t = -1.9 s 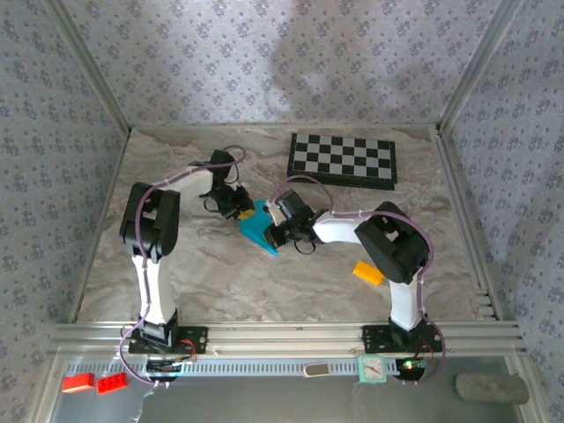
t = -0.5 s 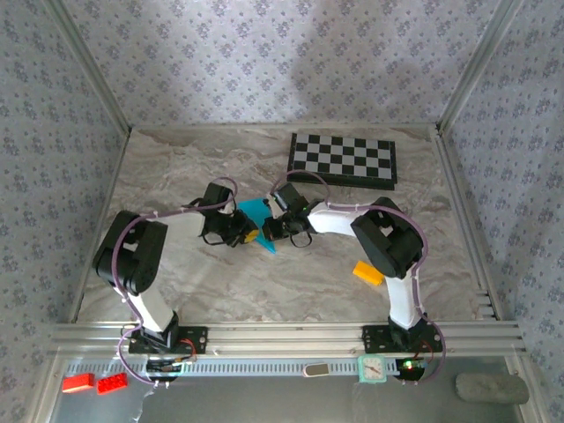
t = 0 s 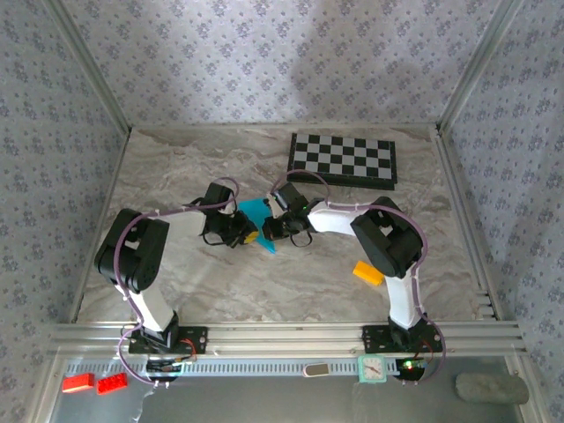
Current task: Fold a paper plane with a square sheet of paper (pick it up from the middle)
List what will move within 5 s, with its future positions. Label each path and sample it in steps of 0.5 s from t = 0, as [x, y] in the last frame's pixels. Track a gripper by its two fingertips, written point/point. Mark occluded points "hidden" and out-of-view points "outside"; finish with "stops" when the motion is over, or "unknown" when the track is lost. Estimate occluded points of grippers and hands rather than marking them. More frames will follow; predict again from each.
robot's right gripper: [266, 234]/[267, 233] [265, 234]/[268, 233] [267, 234]/[268, 233] [266, 233]/[269, 233] [267, 219]/[272, 219] [263, 238]/[264, 238] [262, 244]/[263, 243] [267, 245]/[268, 245] [268, 245]/[269, 245] [268, 247]/[269, 247] [271, 252]/[273, 252]

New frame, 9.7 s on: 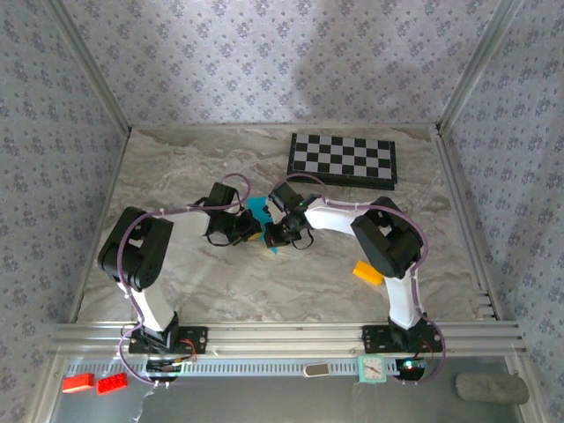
robot's left gripper: [261, 233]/[262, 233] [260, 236]/[261, 235] [254, 230]/[256, 230] [241, 221]/[243, 220] [226, 199]/[234, 193] [235, 222]/[244, 211] [250, 233]/[260, 222] [254, 229]/[262, 221] [256, 227]/[262, 223] stops
robot's right gripper: [269, 245]/[269, 245] [269, 245]/[270, 245] [270, 246]/[271, 246] [271, 246]/[271, 246] [267, 230]/[271, 230] [267, 231]/[273, 231] [270, 229]/[276, 229] [275, 228]/[278, 228] [279, 233]/[282, 233] [279, 232]/[283, 232] [285, 217]/[305, 214]

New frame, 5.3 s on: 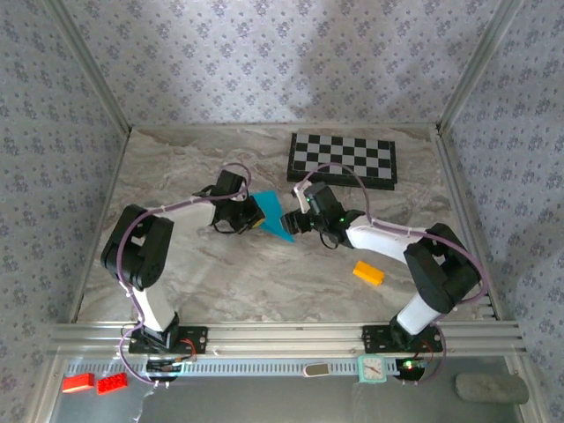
blue folded paper: [271, 215] [270, 215] [269, 215] [265, 219] [261, 222] stops
robot's left gripper: [262, 220]/[263, 219] [264, 219]/[265, 217] [263, 220]/[264, 218] [259, 218]/[262, 213] [238, 226]/[243, 219] [251, 232]/[254, 228] [254, 233]/[256, 230] [253, 236]/[255, 233] [252, 235]/[257, 230] [254, 233]/[261, 225] [256, 230]/[264, 222]
robot's right gripper: [286, 218]/[306, 208] [276, 234]/[286, 222] [276, 231]/[282, 222] [279, 229]/[281, 226] [278, 231]/[279, 231] [277, 234]/[277, 234] stops

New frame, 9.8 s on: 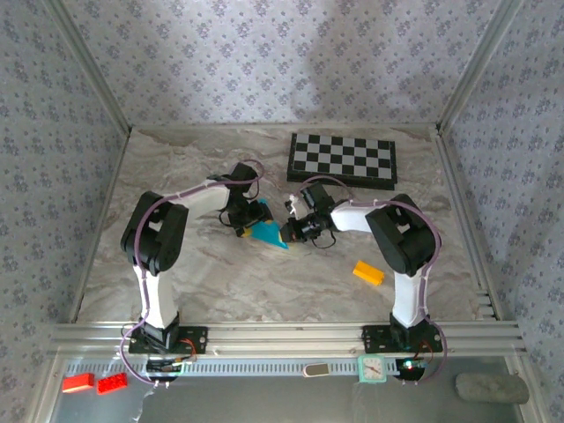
robot's left gripper: [251, 234]/[267, 225] [250, 220]/[265, 211] [259, 222]/[265, 217] [269, 220]/[272, 217] stops

